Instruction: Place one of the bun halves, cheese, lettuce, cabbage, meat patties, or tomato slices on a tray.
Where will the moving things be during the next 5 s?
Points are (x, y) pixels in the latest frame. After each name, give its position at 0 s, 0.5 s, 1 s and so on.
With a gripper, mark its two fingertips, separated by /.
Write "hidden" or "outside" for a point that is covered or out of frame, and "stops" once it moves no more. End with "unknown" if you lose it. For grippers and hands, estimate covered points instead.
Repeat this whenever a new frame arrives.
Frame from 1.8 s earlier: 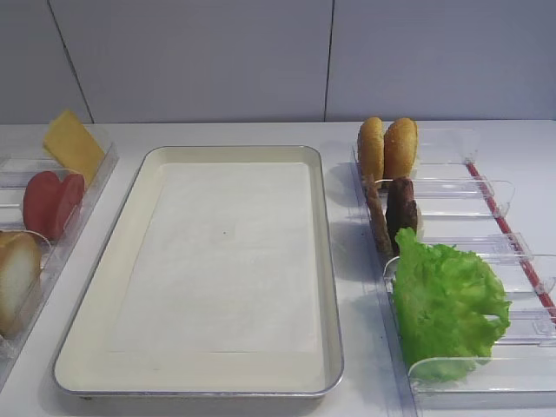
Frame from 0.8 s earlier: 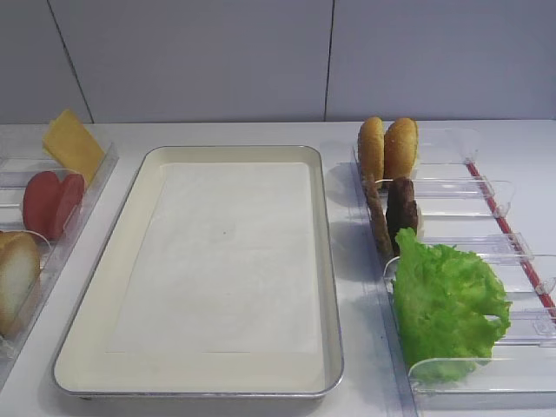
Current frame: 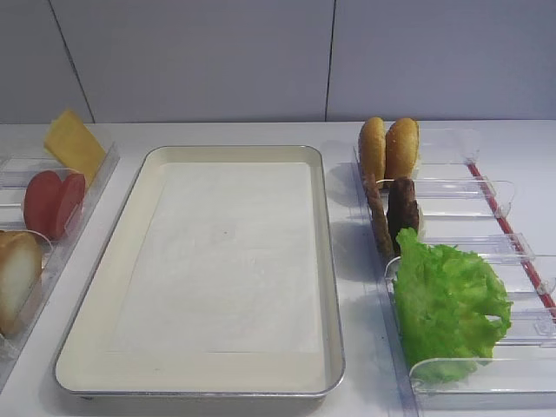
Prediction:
bun half with pale cut face: (15, 283) (15, 283) (15, 283) (15, 283) (15, 283) (16, 283) (17, 283) (16, 278) (23, 252) (69, 234) (142, 248)
black robot gripper: outside (17, 214)/(0, 219) (28, 228)/(2, 234) (35, 240)/(4, 246) (36, 249)/(4, 255) (24, 250)/(3, 256) (14, 250)/(2, 257) (10, 244)/(1, 251) (5, 216)/(0, 224) (44, 199)/(32, 208) (119, 214)/(105, 224)

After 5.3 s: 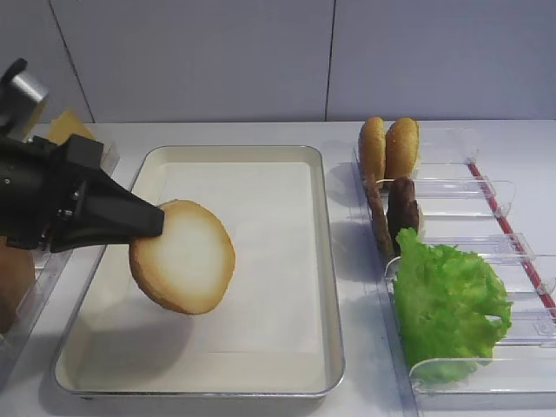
bun half with pale cut face: (182, 256) (216, 271) (219, 279) (216, 283) (210, 290) (208, 296) stops
black robot gripper: (161, 222)/(146, 233) (200, 241)/(184, 253) (202, 253)/(187, 264) (197, 261)/(183, 272) (215, 262)/(174, 278) (206, 260)/(158, 268) (176, 250)/(127, 250) outside outside outside outside

